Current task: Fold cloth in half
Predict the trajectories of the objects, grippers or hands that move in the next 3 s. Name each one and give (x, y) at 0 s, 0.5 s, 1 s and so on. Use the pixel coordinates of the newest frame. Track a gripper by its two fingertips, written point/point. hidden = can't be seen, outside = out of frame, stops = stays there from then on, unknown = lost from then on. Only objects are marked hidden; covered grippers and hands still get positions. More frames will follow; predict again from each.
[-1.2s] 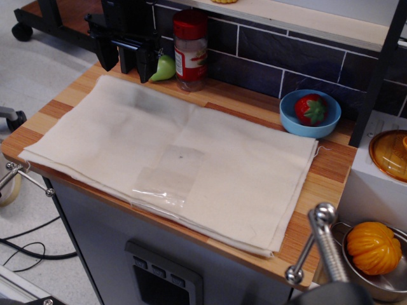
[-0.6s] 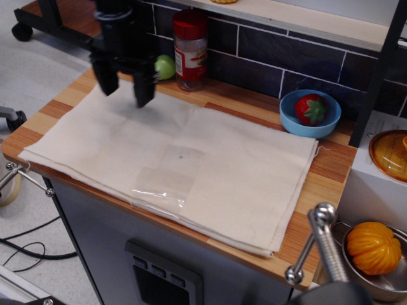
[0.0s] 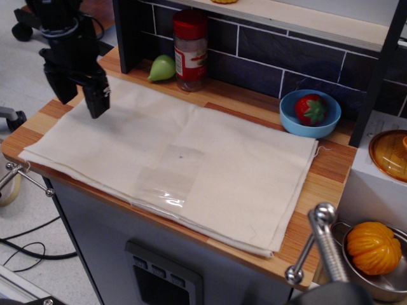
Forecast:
cream cloth: (180, 158) (180, 158) (178, 157) (172, 153) (167, 150) (179, 155) (196, 162)
black robot gripper: (65, 103)/(95, 118) (46, 113)/(76, 128) (53, 113)/(78, 126) (63, 109)/(78, 118) (69, 109)/(76, 114) (84, 95)/(90, 100) (123, 91)/(130, 97)

